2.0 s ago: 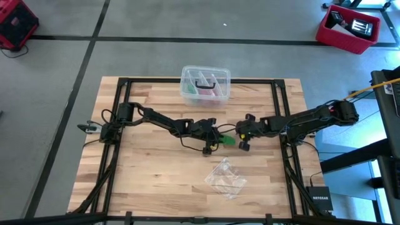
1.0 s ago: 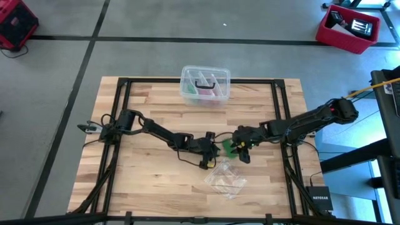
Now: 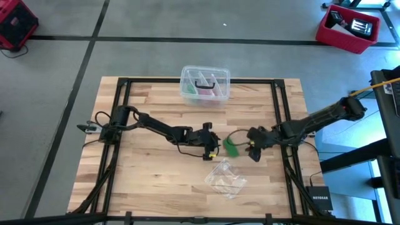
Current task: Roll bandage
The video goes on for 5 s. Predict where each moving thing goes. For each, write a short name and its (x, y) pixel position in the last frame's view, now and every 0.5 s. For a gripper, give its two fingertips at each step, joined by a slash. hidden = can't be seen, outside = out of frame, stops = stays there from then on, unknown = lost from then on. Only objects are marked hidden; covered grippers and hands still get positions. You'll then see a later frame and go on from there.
green bandage roll: (231, 148) (232, 146) (232, 145) (228, 143) (225, 141) (220, 141) (222, 150) (225, 167) (222, 180) (221, 178) (220, 176)
robot's left gripper: (220, 140)/(220, 145) (220, 141)/(220, 145) (220, 141)/(220, 145) (220, 141)/(220, 145) (219, 141)/(219, 146) (218, 143)/(218, 148) (205, 140)/(205, 145) (206, 165)/(205, 172) (211, 170)/(211, 177) (207, 172)/(207, 178) (207, 168)/(207, 174)
robot's right gripper: (246, 149)/(248, 143) (241, 155)/(242, 147) (238, 153)/(240, 146) (236, 149)/(238, 142) (231, 147)/(233, 141) (228, 142)/(228, 141) (230, 147)/(230, 146) (237, 166)/(237, 166) (231, 175)/(231, 175) (230, 174)/(230, 173) (230, 171)/(230, 171)

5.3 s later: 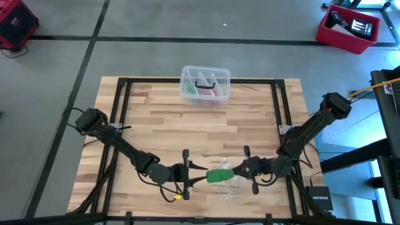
green bandage roll: (220, 176) (218, 177) (217, 177) (217, 176) (217, 172) (218, 168) (219, 164) (222, 164) (222, 167) stops
robot's left gripper: (209, 168)/(209, 175) (210, 169)/(210, 174) (207, 172)/(207, 172) (207, 171)/(207, 171) (208, 168)/(208, 168) (209, 164)/(209, 164) (208, 158)/(208, 158) (214, 148)/(214, 149) (212, 157)/(212, 157) (212, 159)/(212, 159) (211, 162)/(211, 162)
robot's right gripper: (229, 172)/(229, 171) (227, 172)/(227, 171) (234, 170)/(233, 164) (225, 171)/(224, 162) (218, 171)/(217, 163) (216, 167)/(216, 166) (220, 170)/(220, 170) (223, 192)/(223, 192) (219, 186)/(219, 185) (223, 193)/(222, 182) (237, 190)/(237, 178)

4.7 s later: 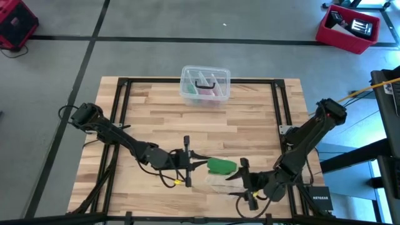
green bandage roll: (222, 166) (221, 168) (221, 169) (221, 173) (221, 175) (220, 171) (221, 168) (221, 169) (221, 169) (221, 169) (220, 173)
robot's left gripper: (212, 159)/(212, 160) (211, 162)/(211, 162) (211, 162)/(211, 162) (209, 167)/(209, 168) (208, 170)/(208, 171) (210, 165)/(210, 166) (210, 165)/(210, 165) (210, 165)/(210, 165) stops
robot's right gripper: (228, 194)/(226, 181) (238, 181)/(239, 171) (226, 174)/(228, 165) (230, 168)/(231, 168) (236, 172)/(236, 172) (225, 170)/(225, 167) (237, 184)/(238, 171) (238, 183)/(239, 171) (237, 192)/(237, 186) (235, 178)/(234, 180) (233, 175)/(232, 177)

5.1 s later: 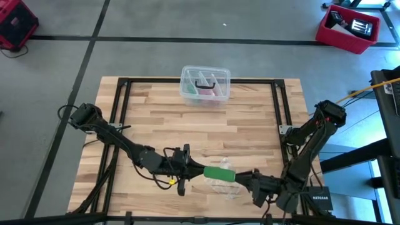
green bandage roll: (219, 174) (220, 173) (219, 174) (220, 173) (221, 170) (222, 166) (223, 163) (223, 160) (220, 167) (218, 174) (218, 174)
robot's left gripper: (209, 169)/(209, 169) (210, 169)/(210, 169) (209, 169)/(209, 169) (210, 168)/(210, 168) (211, 161)/(211, 161) (213, 153)/(213, 154) (213, 154)/(213, 154) (213, 153)/(213, 154) (211, 161)/(211, 162) (208, 170)/(208, 170) (208, 170)/(208, 171)
robot's right gripper: (233, 176)/(232, 178) (230, 172)/(228, 175) (228, 171)/(227, 173) (226, 179)/(226, 179) (230, 186)/(230, 185) (230, 185)/(230, 185) (226, 182)/(226, 181) (228, 185)/(228, 178) (239, 185)/(240, 174) (233, 179)/(235, 170) (224, 175)/(226, 166)

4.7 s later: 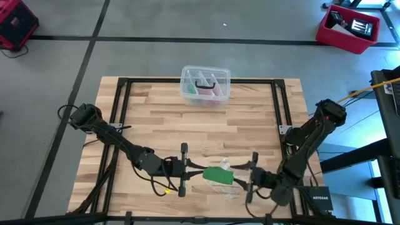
green bandage roll: (218, 175) (218, 174) (219, 172) (220, 163) (221, 161) (220, 160) (219, 159) (217, 159) (216, 158) (212, 162) (208, 164)
robot's left gripper: (208, 170)/(208, 170) (208, 170)/(208, 171) (208, 166)/(208, 167) (208, 148)/(208, 149) (209, 147)/(209, 148) (209, 150)/(209, 150) (209, 152)/(209, 152) (207, 158)/(207, 158) (206, 160)/(206, 160) (205, 162)/(205, 163) (203, 164)/(203, 165)
robot's right gripper: (229, 178)/(231, 168) (224, 171)/(225, 167) (225, 172)/(225, 172) (227, 181)/(227, 181) (227, 184)/(227, 184) (225, 177)/(225, 177) (216, 163)/(216, 163) (219, 155)/(219, 154) (217, 152)/(218, 151) (214, 155)/(214, 154) (211, 159)/(211, 158)

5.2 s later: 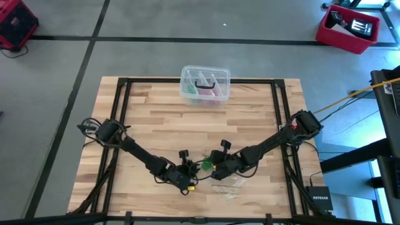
robot's left gripper: (200, 165)/(200, 167) (206, 154)/(207, 159) (206, 159)/(208, 163) (207, 160)/(209, 164) stops
robot's right gripper: (210, 159)/(210, 159) (210, 159)/(210, 159) (211, 160)/(211, 159) (215, 161)/(217, 154) (219, 161)/(220, 156) (219, 161)/(219, 156) (218, 163)/(217, 158) (216, 153)/(216, 153) (217, 149)/(217, 148) (216, 152)/(216, 151) (216, 152)/(216, 152)

